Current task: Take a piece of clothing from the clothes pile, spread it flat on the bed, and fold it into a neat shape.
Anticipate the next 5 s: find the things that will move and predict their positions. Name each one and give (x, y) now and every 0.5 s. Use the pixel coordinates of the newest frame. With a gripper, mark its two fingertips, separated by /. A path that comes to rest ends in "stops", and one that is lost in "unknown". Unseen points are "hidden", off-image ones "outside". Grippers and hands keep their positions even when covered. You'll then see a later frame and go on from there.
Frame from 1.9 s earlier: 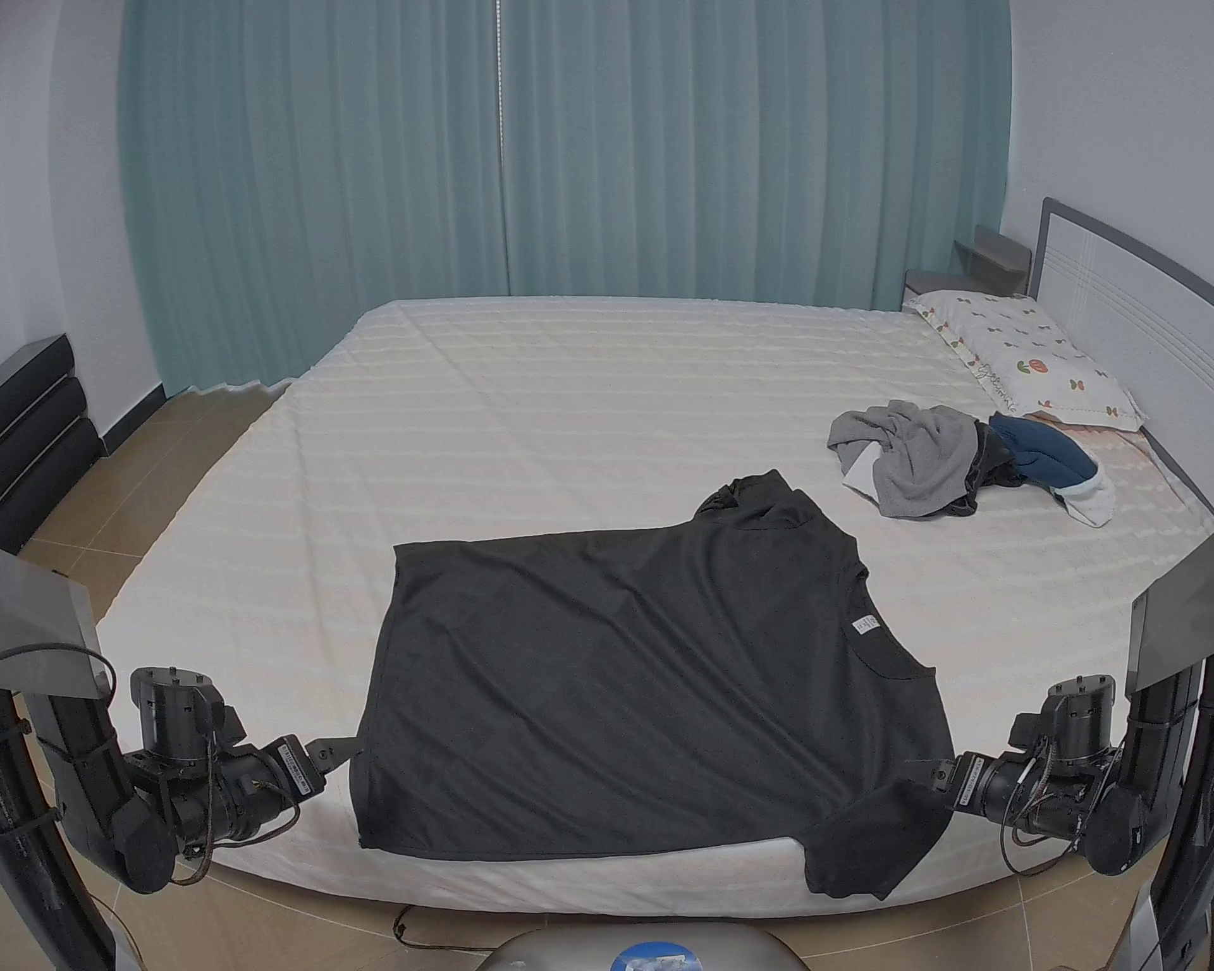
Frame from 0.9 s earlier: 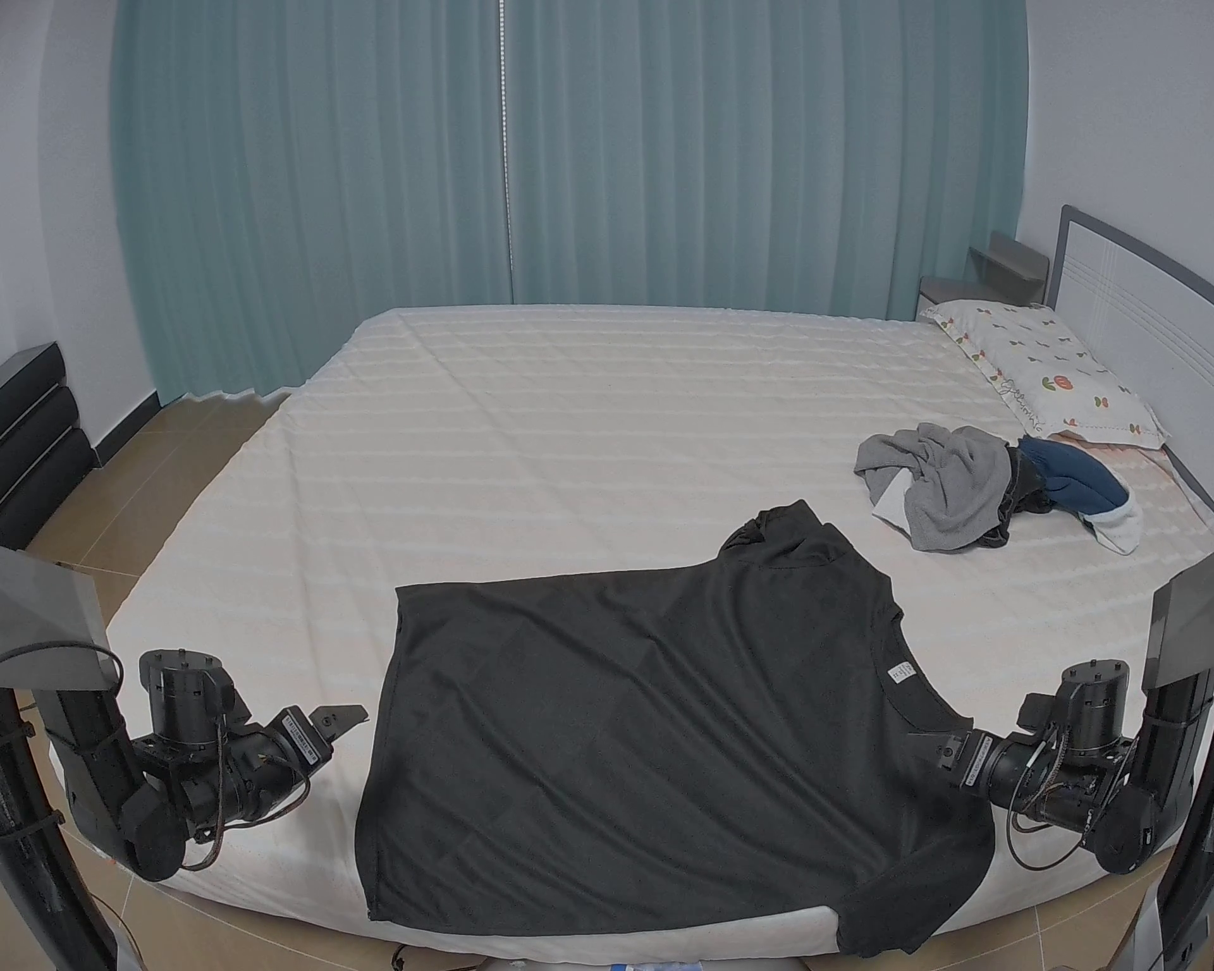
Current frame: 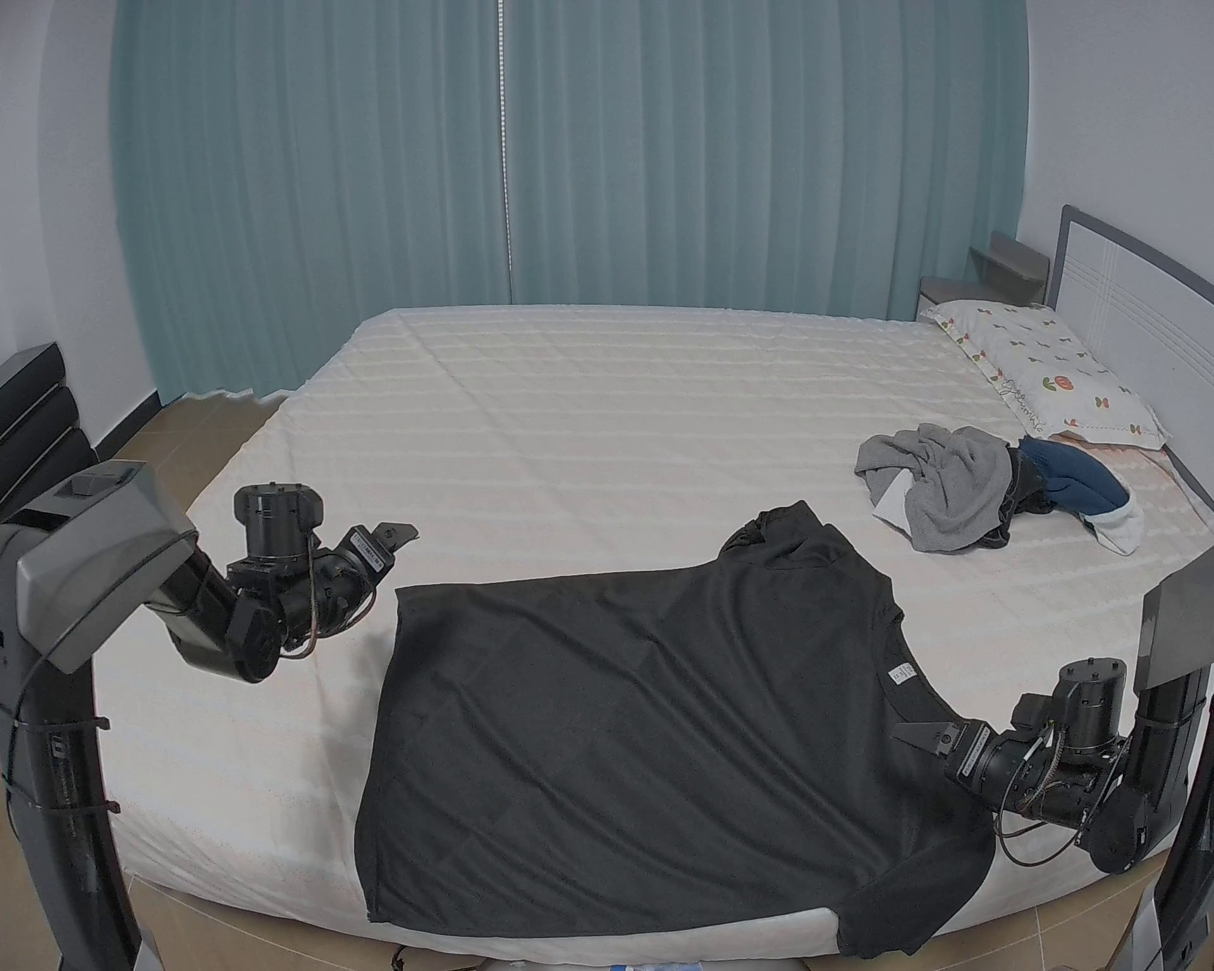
black t-shirt: (673, 745) (673, 745) (673, 745) (672, 744) (670, 742) (670, 742) (670, 734) (669, 701) (668, 691) stops
robot's left gripper: (367, 591)/(415, 535) (382, 609)/(428, 557) (404, 593)/(410, 586) (386, 567)/(389, 564) (378, 580)/(402, 551) (358, 610)/(396, 552) (340, 674)/(381, 610) (349, 797)/(402, 744) (364, 840)/(436, 822) (365, 824)/(434, 814) (381, 815)/(438, 807)

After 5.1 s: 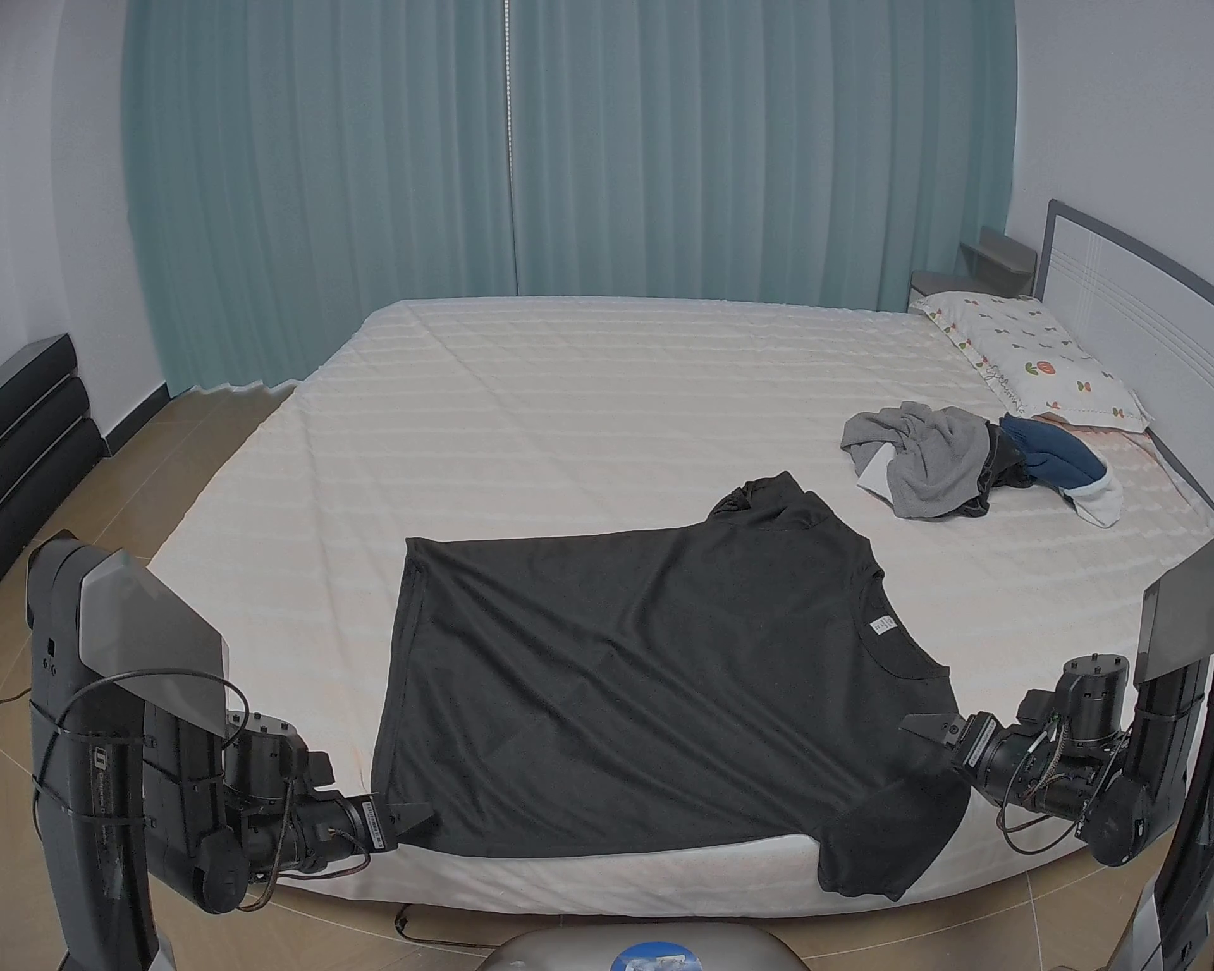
robot's left gripper: (390, 817)/(425, 812) (383, 826)/(387, 825) (379, 809)/(382, 807) (376, 804)/(380, 802) (375, 802)/(378, 800) (375, 802)/(379, 800) (376, 803)/(380, 801) (377, 803)/(380, 800) (377, 802)/(380, 800) (376, 802)/(379, 800) (360, 808)/(363, 806)
robot's right gripper: (909, 714)/(951, 755) (921, 707)/(962, 749) (957, 695)/(999, 734) (937, 702)/(979, 740) (946, 714)/(949, 717) (941, 667)/(943, 669) (922, 643)/(963, 682) (922, 736)/(967, 759) (912, 755)/(958, 773) (949, 776)/(951, 777) (962, 809)/(965, 810)

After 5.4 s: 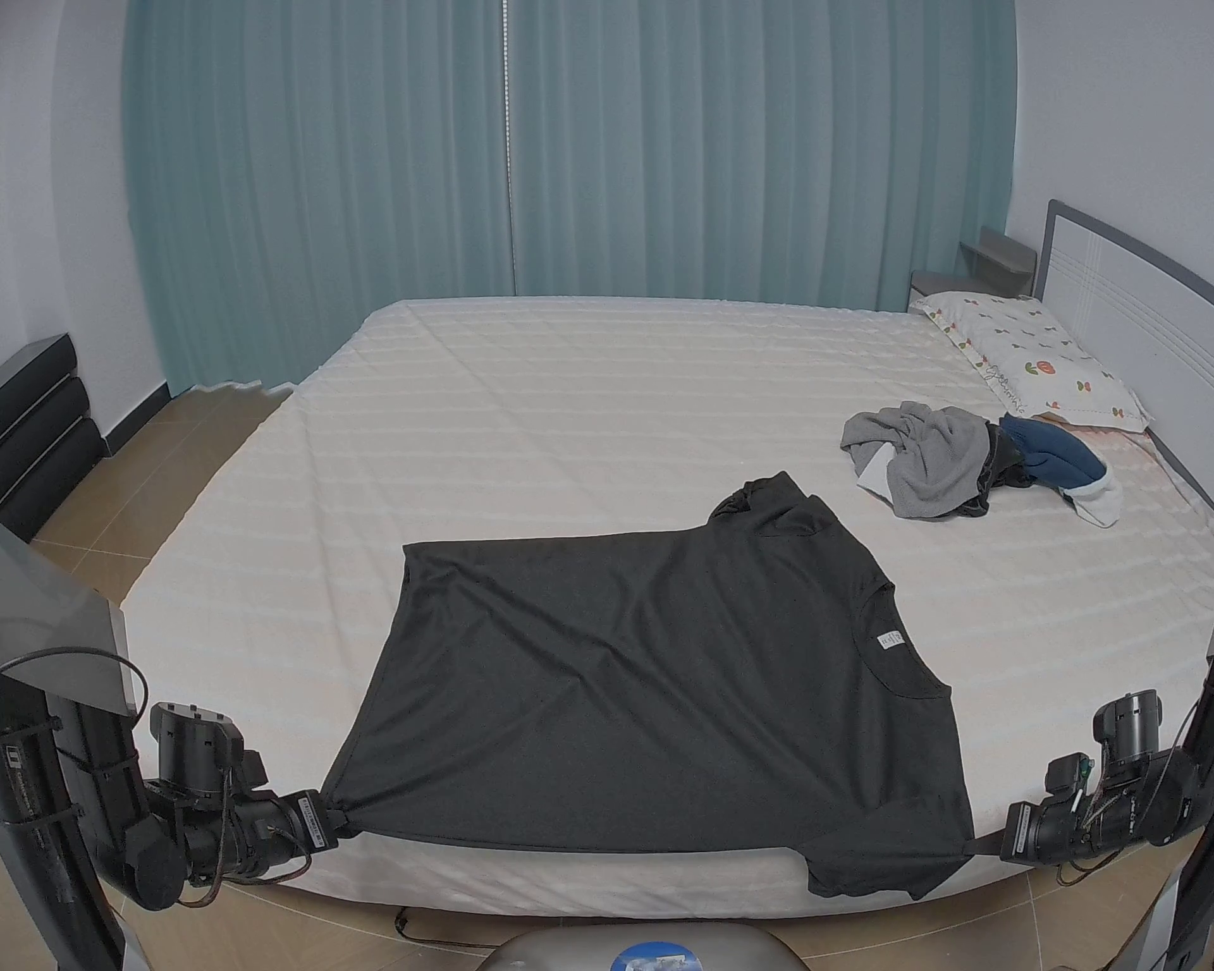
black t-shirt: (658, 692) (660, 710) (661, 727) (661, 735) (658, 703) (656, 688) stops
robot's left gripper: (335, 822)/(339, 821) (332, 848)/(336, 847) (324, 881)/(329, 881) (315, 868)/(320, 868) (321, 769)/(325, 767) (323, 739)/(327, 737) (316, 747)/(320, 745) (338, 713)/(341, 710) (360, 707)/(363, 704) (360, 704)/(363, 700) (364, 693)/(367, 689)
robot's right gripper: (971, 841)/(974, 841) (979, 864)/(982, 864) (989, 884)/(992, 884) (994, 860)/(997, 860) (998, 742)/(1001, 743) (991, 698)/(994, 699) (990, 704)/(993, 705) (969, 684)/(972, 686) (936, 665)/(938, 667) stops

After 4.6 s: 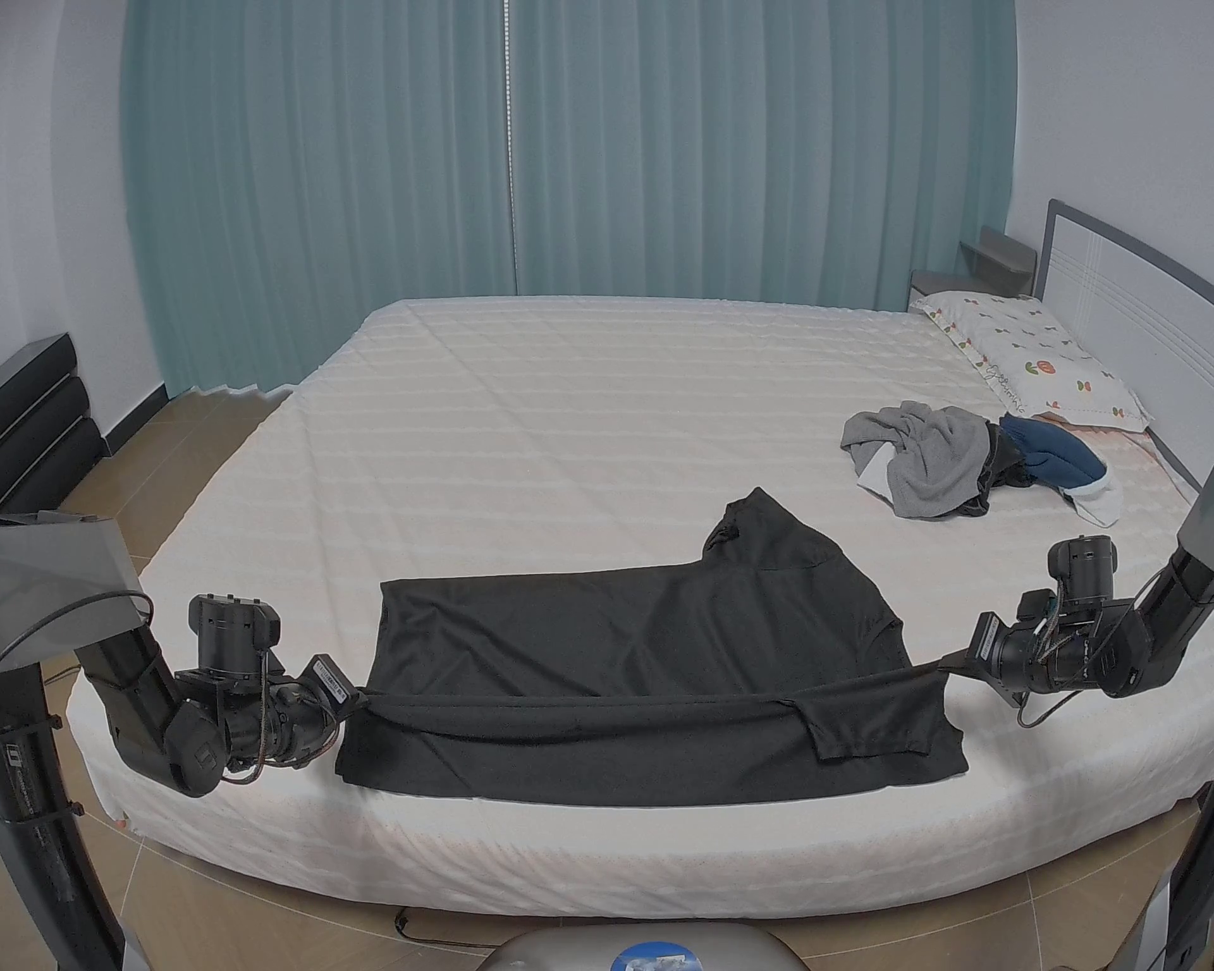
black t-shirt: (654, 679) (654, 679) (654, 679) (644, 681) (626, 685) stops
robot's left gripper: (358, 702)/(361, 699) (365, 692)/(368, 688) (348, 719)/(388, 652) (339, 723)/(378, 651) (328, 705)/(374, 641) (327, 717)/(383, 665) (327, 708)/(386, 656) (359, 737)/(421, 690) (327, 696)/(373, 636) (311, 683)/(354, 619) (332, 712)/(386, 658)
robot's right gripper: (948, 657)/(951, 659) (938, 653)/(940, 656) (912, 630)/(944, 694) (919, 613)/(940, 685) (917, 623)/(939, 694) stops

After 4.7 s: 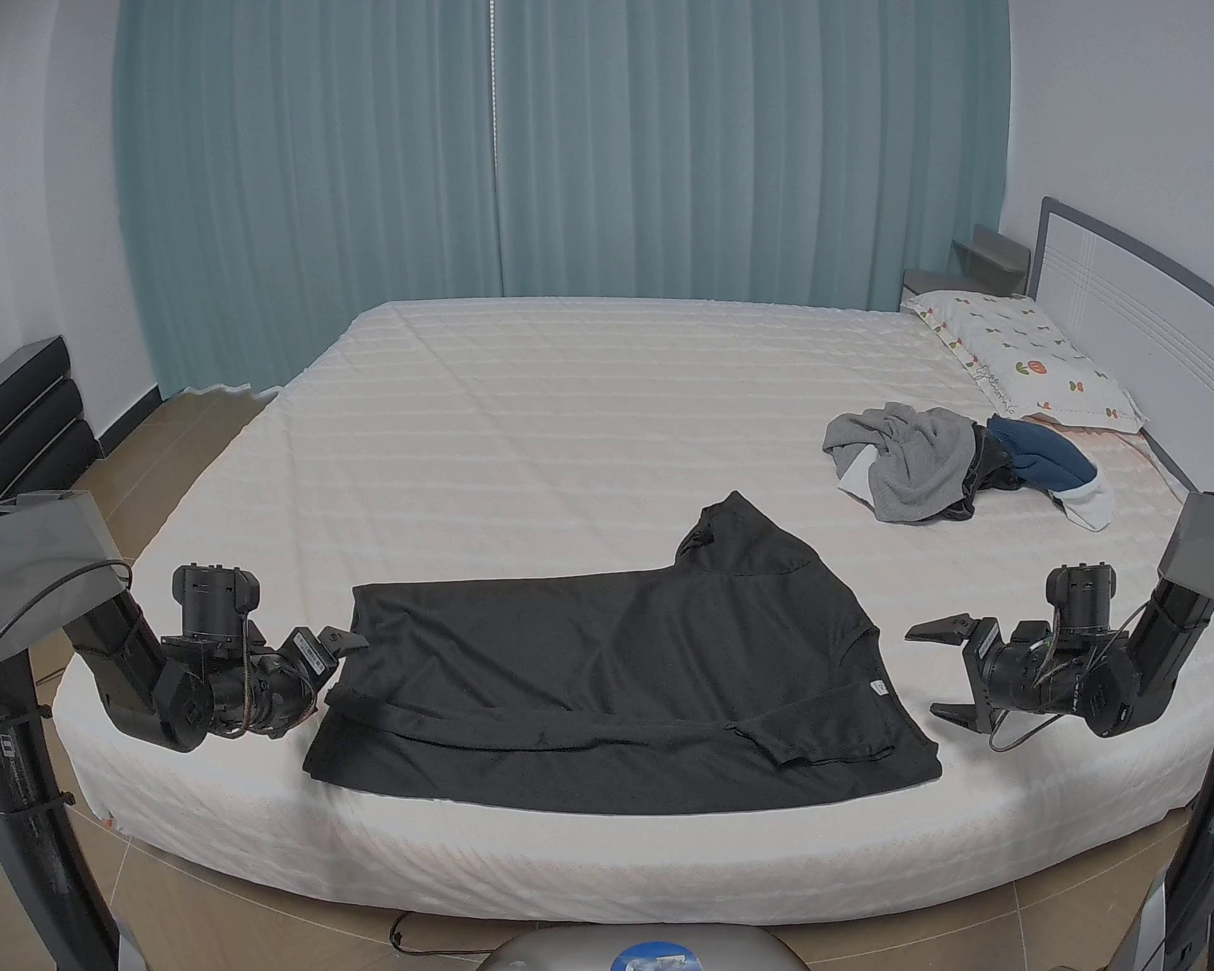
robot's left gripper: (317, 710)/(368, 653) (347, 700)/(375, 672) (345, 666)/(348, 662) (335, 679)/(344, 667) (321, 712)/(375, 660) (357, 687)/(360, 685) (346, 680)/(349, 677) (343, 678)/(346, 674) (334, 673)/(336, 670) (309, 695)/(352, 653) (331, 688)/(380, 640)
robot's right gripper: (912, 628)/(935, 698) (913, 630)/(936, 699) (909, 627)/(939, 691) (899, 636)/(935, 695) (898, 639)/(934, 696) (878, 636)/(921, 689) (827, 651)/(883, 682) (822, 657)/(877, 685) (854, 684)/(858, 686) stops

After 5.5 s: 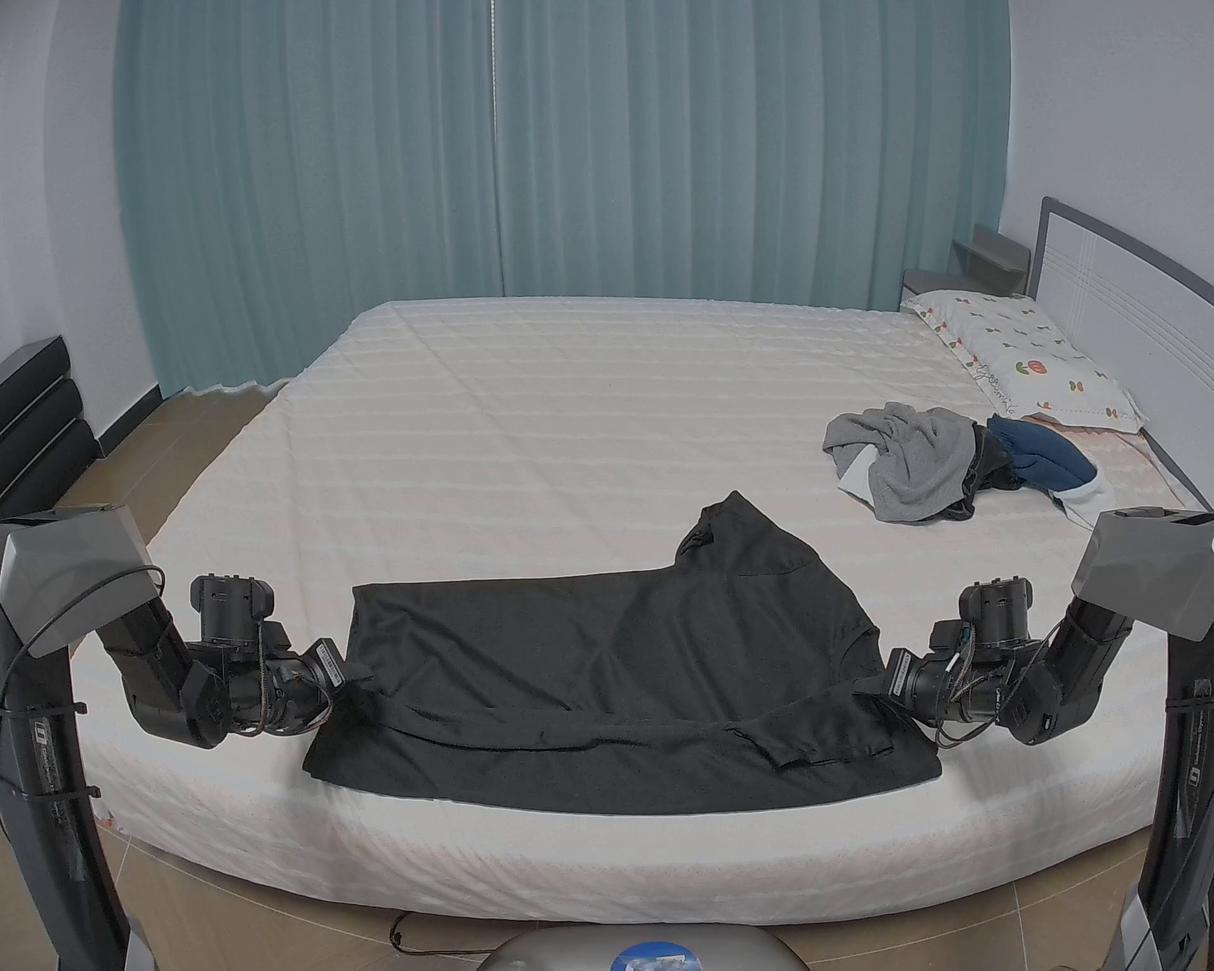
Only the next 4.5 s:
robot's left gripper: (354, 688)/(364, 679) (342, 690)/(345, 688) (314, 676)/(317, 674) (296, 686)/(299, 683) (289, 709)/(292, 706) (279, 731)/(282, 728) (276, 765)/(279, 763) (285, 731)/(288, 729) (312, 705)/(316, 703) (334, 717)/(337, 715)
robot's right gripper: (858, 678)/(861, 680) (862, 673)/(865, 675) (887, 656)/(890, 658) (919, 649)/(922, 651) (952, 662)/(955, 664) (965, 708)/(968, 709) (971, 749)/(974, 751) (948, 697)/(951, 698) (912, 665)/(915, 667) (889, 674)/(891, 676)

